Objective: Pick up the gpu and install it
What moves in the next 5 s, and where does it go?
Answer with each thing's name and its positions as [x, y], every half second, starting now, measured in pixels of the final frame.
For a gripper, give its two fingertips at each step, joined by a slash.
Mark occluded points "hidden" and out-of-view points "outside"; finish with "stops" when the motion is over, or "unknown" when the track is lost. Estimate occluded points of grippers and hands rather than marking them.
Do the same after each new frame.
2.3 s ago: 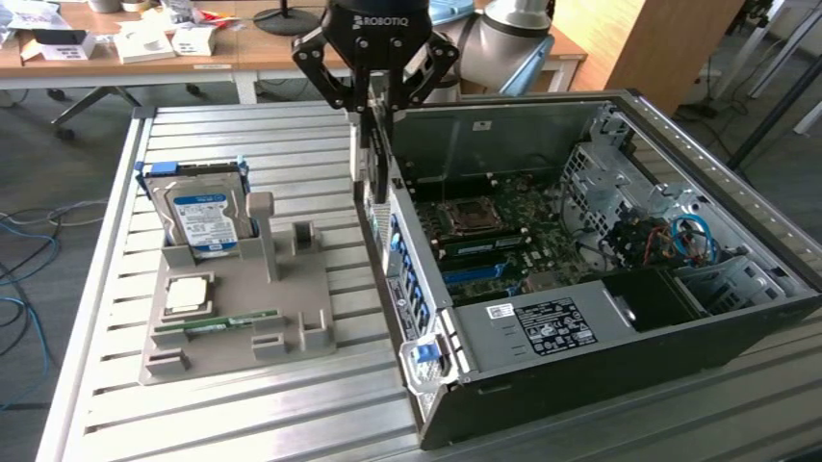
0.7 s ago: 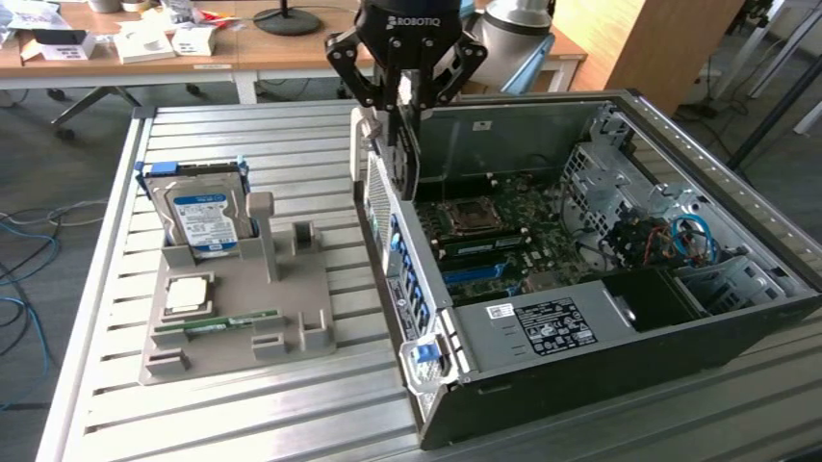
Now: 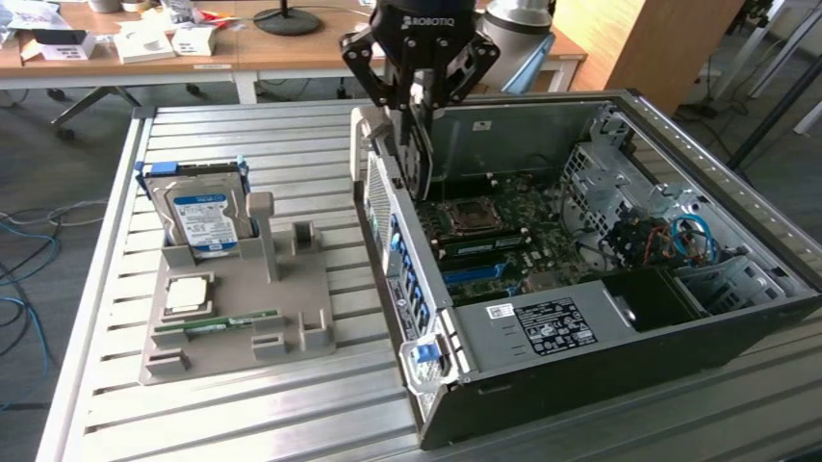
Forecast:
graphics card with black fan: [417, 136] [427, 135] [435, 135] [443, 133] [451, 133] [459, 132] [465, 132] [471, 132] [476, 131] [483, 130] [489, 129]
gripper: [419, 139]/[403, 140] [429, 139]/[413, 140] [437, 138]/[421, 139] [446, 137]/[430, 138] [454, 136]/[438, 137] [461, 136]/[446, 137] [468, 135]/[453, 136] [474, 134]/[458, 135] [479, 134]/[464, 135] [485, 133]/[471, 134] [492, 133]/[477, 134]

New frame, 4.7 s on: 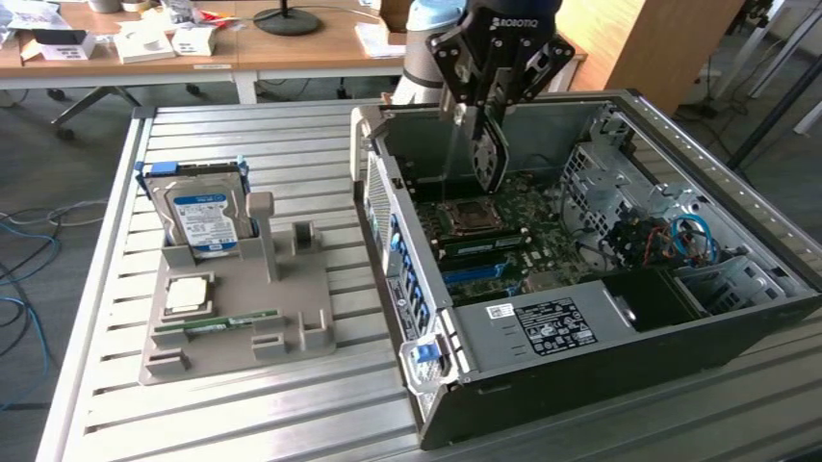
graphics card with black fan: [485, 130] [492, 129] [498, 128] [506, 126] [516, 126] [524, 125] [533, 123] [541, 122] [550, 121] [559, 121] [567, 119]
gripper: [488, 133]/[473, 134] [494, 133]/[479, 134] [501, 132]/[486, 133] [511, 131]/[496, 132] [521, 130]/[507, 131] [530, 130]/[516, 130] [538, 129]/[525, 130] [548, 128]/[534, 129] [557, 127]/[544, 128] [567, 126]/[554, 127] [576, 125]/[563, 126]

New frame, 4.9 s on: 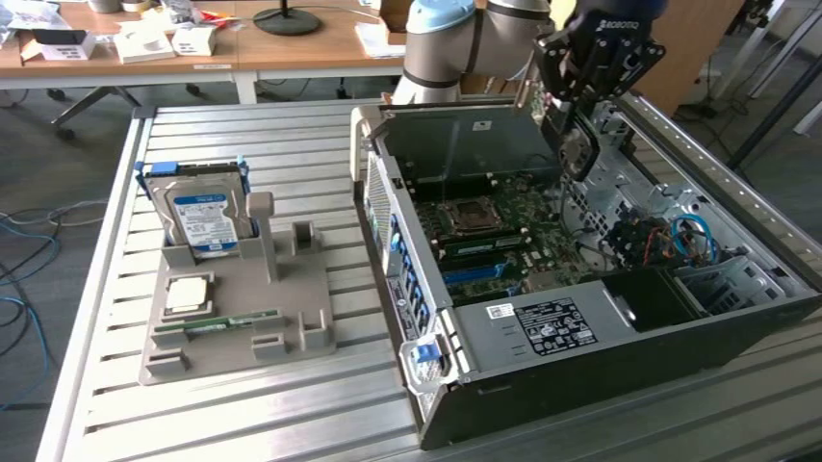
graphics card with black fan: [565, 119] [572, 118] [577, 118] [581, 117] stops
gripper: [575, 126]/[561, 126] [582, 125]/[569, 126] [589, 124]/[576, 125] [590, 124]/[577, 125] [592, 124]/[579, 125] stops

